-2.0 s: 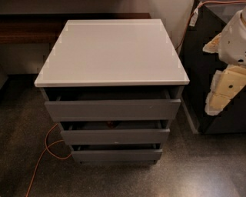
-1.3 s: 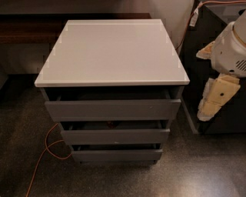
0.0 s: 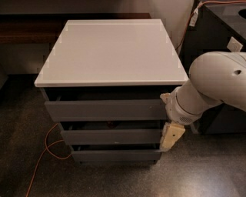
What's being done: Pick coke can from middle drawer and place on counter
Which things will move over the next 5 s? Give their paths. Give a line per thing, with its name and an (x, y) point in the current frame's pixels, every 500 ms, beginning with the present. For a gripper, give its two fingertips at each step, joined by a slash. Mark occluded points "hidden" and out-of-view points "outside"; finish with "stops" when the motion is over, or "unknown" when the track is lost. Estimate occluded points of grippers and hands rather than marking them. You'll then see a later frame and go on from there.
robot gripper: (161, 96)/(163, 150) (154, 105)/(156, 156) (147, 113)/(149, 161) (141, 120)/(143, 165) (138, 122)/(142, 165) (136, 123)/(142, 164) (138, 125)/(143, 163) (137, 124)/(142, 162) (138, 123)/(142, 159) (138, 122)/(143, 157) (139, 125)/(141, 149)

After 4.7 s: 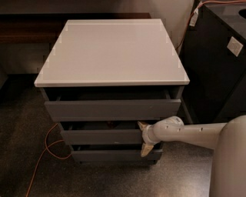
red coke can: (111, 120) (111, 120) (111, 121) (111, 123) (111, 127) (111, 131) (111, 132) (111, 136) (111, 137) (111, 140) (110, 142)
grey middle drawer: (115, 132) (115, 132) (115, 132) (115, 134) (115, 137) (115, 140) (115, 140) (115, 143) (115, 143) (115, 145) (115, 146)
robot gripper: (138, 122)/(143, 156) (139, 126)/(141, 145) (139, 129)/(140, 142) (139, 131)/(140, 142) (137, 137)/(138, 146) (135, 142)/(136, 151) (135, 144)/(136, 153) (136, 148)/(137, 157) (135, 149)/(136, 158) (135, 153)/(136, 162) (135, 155)/(136, 165)

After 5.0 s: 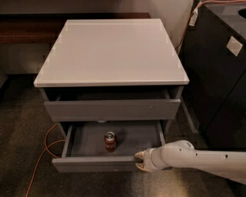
red coke can: (110, 142) (110, 144) (110, 146) (110, 149) (110, 151) (110, 153) (110, 155) stops
grey middle drawer: (115, 146) (114, 147) (114, 149) (114, 150) (114, 152) (114, 153) (114, 154) stops
white bowl: (102, 115) (102, 116) (101, 118) (101, 120) (101, 121) (101, 123) (101, 124) stops
robot gripper: (135, 155)/(136, 165) (135, 157)/(136, 167) (134, 160)/(135, 169) (134, 163)/(135, 173) (133, 165)/(134, 175) (133, 167)/(134, 177) (131, 175)/(131, 182) (129, 181)/(130, 185) (129, 177)/(130, 180) (129, 173)/(130, 176) (127, 156)/(133, 181)

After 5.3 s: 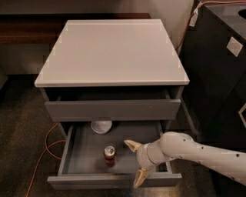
robot gripper: (125, 141)/(135, 187) (122, 137)/(129, 182) (121, 136)/(126, 180) (120, 135)/(124, 179) (120, 135)/(121, 177) (119, 134)/(117, 175) (118, 134)/(115, 173) (118, 133)/(114, 170) (116, 133)/(112, 169) (113, 135)/(110, 168) (110, 139)/(107, 163)

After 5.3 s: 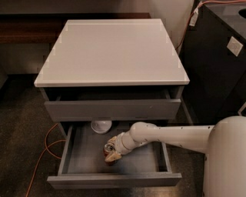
red coke can: (110, 154) (108, 152) (105, 150) (100, 145) (96, 140) (92, 136) (90, 134) (88, 129) (86, 121) (85, 109) (85, 94)
robot gripper: (108, 142)/(106, 160) (105, 140)/(104, 158) (101, 138)/(101, 156) (96, 132)/(97, 151) (91, 128)/(93, 148) (86, 123)/(89, 143) (85, 121)/(87, 142) (82, 115)/(85, 137) (79, 106)/(83, 129) (77, 93)/(82, 118) (77, 78)/(82, 103)

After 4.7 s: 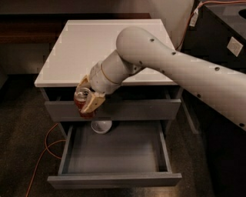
red coke can: (85, 103) (85, 90) (87, 79) (88, 70) (90, 60) (94, 52) (98, 43) (97, 46) (98, 49) stops
robot gripper: (77, 87)/(82, 112) (77, 73)/(82, 98) (79, 62)/(84, 87) (81, 52)/(86, 77) (84, 43)/(87, 67) (89, 34)/(90, 57) (95, 26)/(93, 47) (94, 29)/(91, 49) (95, 33)/(92, 52) (96, 34)/(93, 55) (97, 31)/(92, 56)

